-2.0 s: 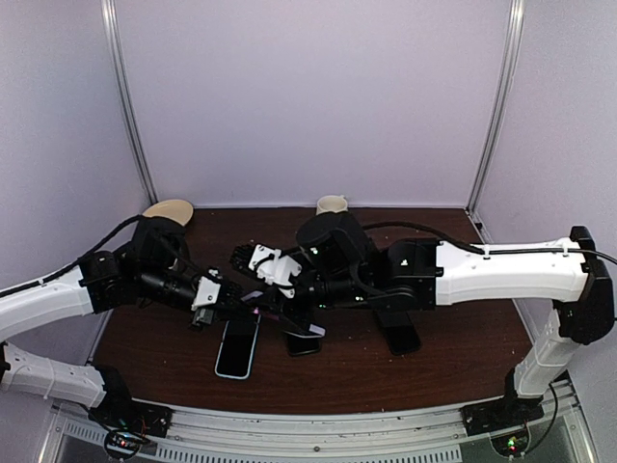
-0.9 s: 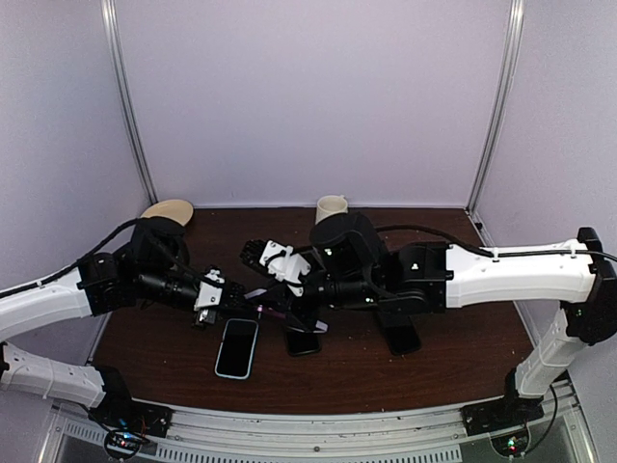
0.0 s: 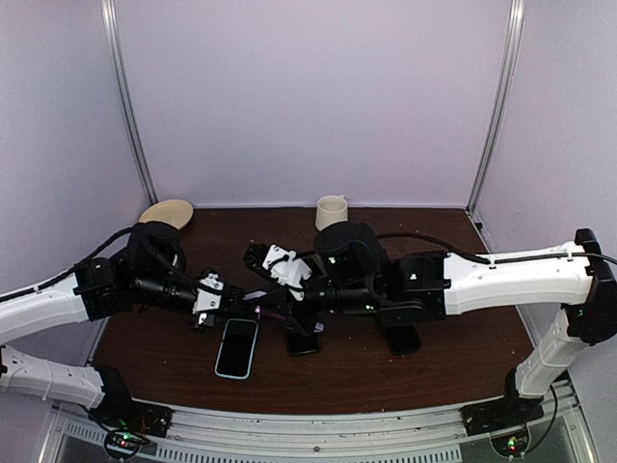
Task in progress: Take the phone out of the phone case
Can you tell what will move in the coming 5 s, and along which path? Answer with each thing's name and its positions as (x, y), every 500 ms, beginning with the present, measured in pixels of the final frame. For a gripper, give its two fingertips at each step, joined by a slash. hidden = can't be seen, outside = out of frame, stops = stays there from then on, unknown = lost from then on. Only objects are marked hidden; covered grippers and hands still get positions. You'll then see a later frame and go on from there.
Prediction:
purple phone: (273, 313) (272, 313) (269, 310) (264, 307) (264, 299) (262, 276) (263, 277) (264, 279) (265, 281) (265, 283) (270, 280)
lavender phone case: (283, 312) (282, 311) (285, 311) (307, 315) (339, 317) (385, 297) (399, 269) (386, 271) (373, 273) (369, 278) (369, 278)
robot's left gripper: (253, 307)/(253, 312) (252, 305)/(251, 310) (249, 303)/(248, 307) (242, 302)/(242, 306) (240, 294)/(240, 299) (236, 275)/(237, 280) (237, 276)/(238, 281) (239, 278)/(239, 283) (240, 280)/(240, 284) (241, 281)/(241, 285) (246, 281)/(247, 285)
robot's right gripper: (258, 304)/(260, 300) (259, 304)/(261, 300) (262, 303)/(264, 299) (286, 311)/(288, 307) (318, 305)/(319, 302) (373, 270)/(375, 268) (404, 227)/(406, 227) (381, 230)/(383, 230) (369, 248)/(370, 248) (370, 246)/(379, 244) (368, 223)/(388, 213)

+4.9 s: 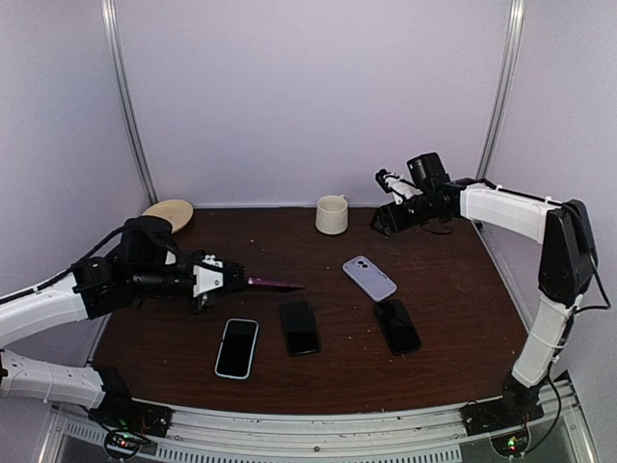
purple phone: (268, 285) (279, 253) (286, 236) (293, 235) (298, 234) (298, 234) (301, 237) (350, 223) (399, 237) (409, 260) (406, 264)
robot's left gripper: (244, 283)/(245, 287) (258, 251)/(259, 254) (272, 236)/(274, 237) (274, 220)/(275, 219) (279, 226)/(280, 225) (279, 227)/(280, 226) (277, 227)/(282, 223) (252, 217)/(270, 218) (225, 208)/(253, 221) (202, 205)/(236, 220) (198, 204)/(232, 218)
robot's right gripper: (371, 226)/(390, 219) (344, 236)/(371, 212) (318, 256)/(342, 214) (301, 264)/(320, 217) (292, 257)/(312, 211) (295, 251)/(309, 216) (296, 253)/(310, 219) (333, 240)/(353, 215) (392, 242)/(414, 233) (396, 267)/(419, 263) (393, 265)/(415, 264)

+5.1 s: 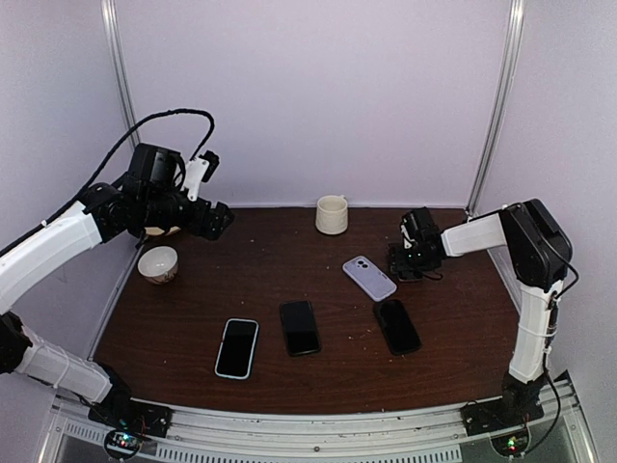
black phone in black case: (396, 326) (396, 326) (396, 326) (396, 326) (396, 326) (396, 326) (396, 326) (393, 326) (380, 313) (353, 278) (328, 261)
robot's left gripper: (198, 204)/(232, 219) (198, 204)/(232, 219) (198, 204)/(232, 219) (197, 204)/(231, 219) (195, 204)/(229, 218) (195, 202)/(228, 216) (195, 203)/(228, 217) (195, 203)/(228, 217) (220, 217)/(244, 229) (250, 234)/(262, 239) (266, 240)/(273, 238)
robot's right gripper: (392, 264)/(414, 263) (392, 262)/(414, 262) (391, 264)/(417, 264) (389, 257)/(417, 258) (380, 288)/(415, 284) (380, 328)/(417, 320) (379, 339)/(415, 331) (382, 337)/(411, 332) (378, 336)/(405, 324) (348, 305)/(373, 284) (312, 282)/(338, 257)

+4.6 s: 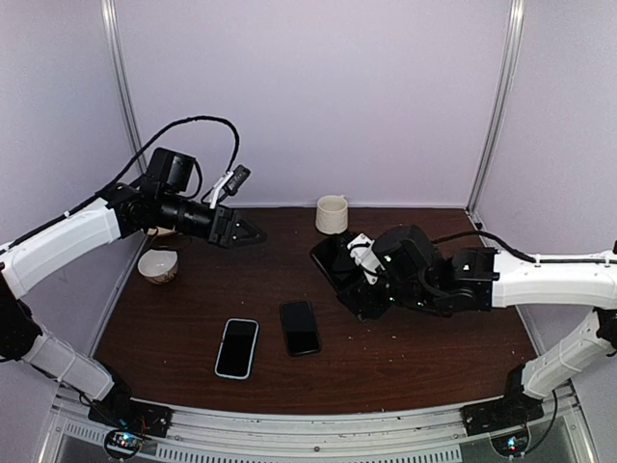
black phone in black case: (344, 268) (323, 258) (306, 251) (300, 253) (299, 240) (300, 220) (297, 204) (294, 190) (291, 182) (289, 217) (308, 269)
robot's left gripper: (255, 236)/(265, 238) (268, 238)/(275, 235) (274, 241)/(279, 238) (274, 240)/(277, 239) (265, 239)/(267, 239) (261, 207)/(262, 207) (255, 179)/(253, 179) (251, 161)/(249, 160) (252, 161)/(250, 161) (250, 177)/(240, 185) (241, 227)/(225, 253)
robot's right gripper: (339, 296)/(365, 273) (308, 285)/(334, 259) (299, 279)/(325, 253) (294, 281)/(320, 255) (292, 276)/(328, 248) (305, 267)/(330, 248) (318, 223)/(325, 214) (320, 182)/(322, 179) (311, 183)/(311, 183) (307, 217)/(308, 216) (329, 266)/(329, 262)

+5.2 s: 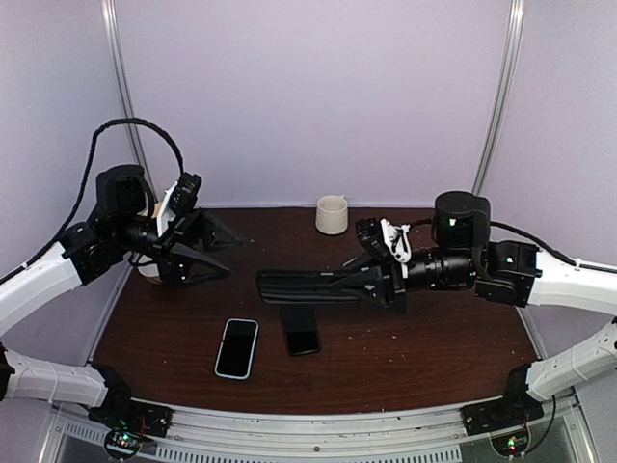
black phone in black case: (312, 287) (308, 311) (305, 316) (300, 320) (295, 328) (292, 338) (290, 348) (287, 360) (285, 364) (298, 337) (318, 293)
robot's left gripper: (245, 245)/(229, 273) (254, 296)/(239, 322) (260, 311)/(249, 335) (262, 322)/(255, 337) (258, 333)/(253, 344) (256, 344)/(250, 354) (253, 353)/(246, 363) (249, 364)/(242, 373) (256, 355)/(239, 378) (253, 304)/(241, 344) (243, 269)/(237, 308)
robot's right gripper: (329, 285)/(329, 281) (326, 310)/(326, 306) (322, 310)/(321, 305) (319, 316)/(318, 312) (315, 324)/(314, 320) (313, 334)/(311, 330) (310, 344)/(308, 340) (308, 357)/(306, 353) (305, 360)/(303, 357) (321, 343)/(320, 339) (335, 292)/(336, 288)

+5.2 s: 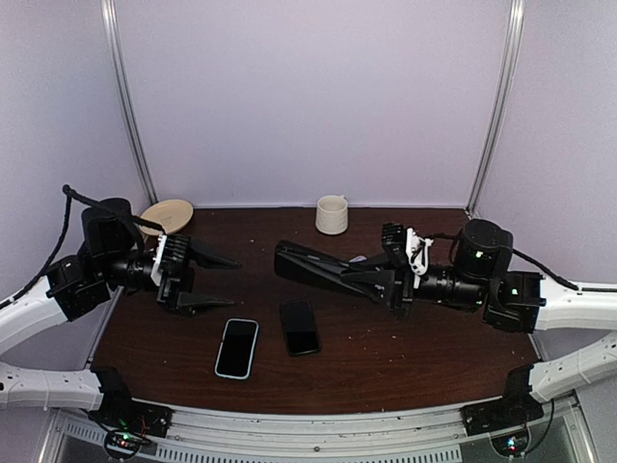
black phone in black case: (328, 270) (311, 273) (298, 284) (294, 283) (292, 284) (288, 294) (285, 316) (289, 310) (317, 288) (316, 292) (309, 300)
robot's left gripper: (240, 266)/(235, 303) (239, 269)/(231, 296) (240, 280)/(229, 304) (244, 288)/(236, 305) (243, 293)/(238, 303) (239, 306)/(234, 315) (236, 322)/(230, 330) (246, 307)/(235, 329) (236, 280)/(232, 302) (247, 297)/(241, 316) (249, 298)/(243, 317)
robot's right gripper: (341, 277)/(342, 273) (341, 277)/(341, 272) (327, 286)/(325, 282) (319, 286)/(318, 281) (319, 287)/(318, 283) (316, 294)/(314, 290) (315, 311)/(313, 307) (317, 303)/(315, 299) (340, 292)/(340, 287) (336, 298)/(335, 293) (330, 306)/(330, 302)

